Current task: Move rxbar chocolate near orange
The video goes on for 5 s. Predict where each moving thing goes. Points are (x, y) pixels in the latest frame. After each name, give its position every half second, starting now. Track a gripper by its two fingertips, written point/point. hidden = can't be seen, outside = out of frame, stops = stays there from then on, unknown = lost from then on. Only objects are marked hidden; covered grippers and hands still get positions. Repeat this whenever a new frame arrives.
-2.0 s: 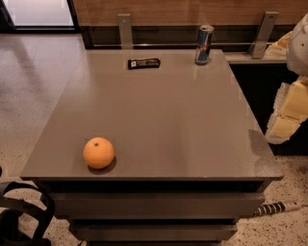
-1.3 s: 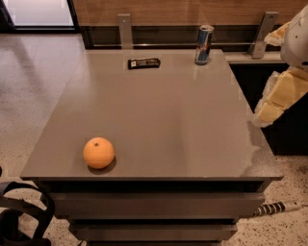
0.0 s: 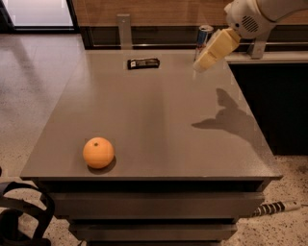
robot gripper with yellow fingers: (195, 69)/(225, 10) (171, 61)/(196, 10) (156, 60)/(180, 14) (146, 60)/(170, 19) (140, 62)/(165, 24) (139, 66)/(163, 29) (140, 69)/(162, 34) (138, 69)/(159, 37) (137, 70)/(158, 38) (135, 72)/(157, 41) (134, 73)/(156, 43)

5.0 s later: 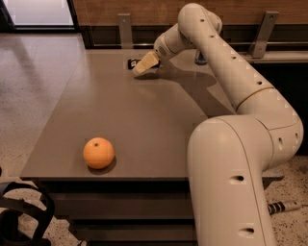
black rxbar chocolate bar: (144, 63) (144, 63) (144, 63) (144, 63) (144, 63) (144, 63) (144, 63) (140, 65) (133, 67) stops
robot gripper with yellow fingers: (134, 73)/(156, 43) (132, 74)/(153, 44) (129, 74)/(151, 45) (128, 75)/(149, 45) (128, 76)/(148, 46) (128, 77)/(147, 46) (128, 78)/(146, 47) (128, 77)/(142, 51) (131, 72)/(136, 61) (132, 71)/(135, 63) (133, 71)/(135, 64)

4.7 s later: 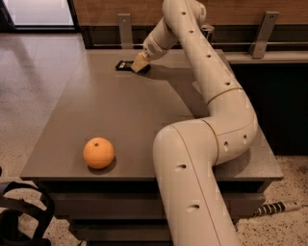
black rxbar chocolate bar: (133, 67) (133, 67) (139, 61) (147, 54) (152, 51) (159, 48) (166, 49) (174, 53) (175, 60) (174, 68) (173, 77)
robot gripper with yellow fingers: (133, 71)/(135, 64) (133, 71)/(135, 64) (139, 63)/(141, 57) (147, 54)/(148, 49) (153, 51)/(154, 46) (161, 49)/(161, 43) (169, 49)/(169, 44) (178, 53)/(177, 48) (180, 61)/(180, 54) (178, 70)/(180, 60) (177, 78)/(181, 66)

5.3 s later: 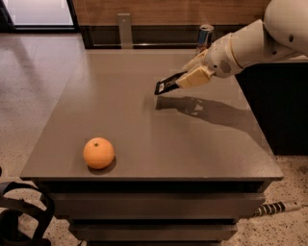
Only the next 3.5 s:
black rxbar chocolate bar: (173, 82) (171, 93) (167, 107) (152, 117) (135, 120) (135, 119) (136, 117) (141, 136)
robot gripper with yellow fingers: (178, 84)/(182, 70) (175, 95)/(180, 80) (170, 110)/(175, 93) (154, 120)/(160, 102) (135, 124)/(143, 105) (134, 123)/(143, 104) (134, 121)/(143, 102) (128, 134)/(150, 90)

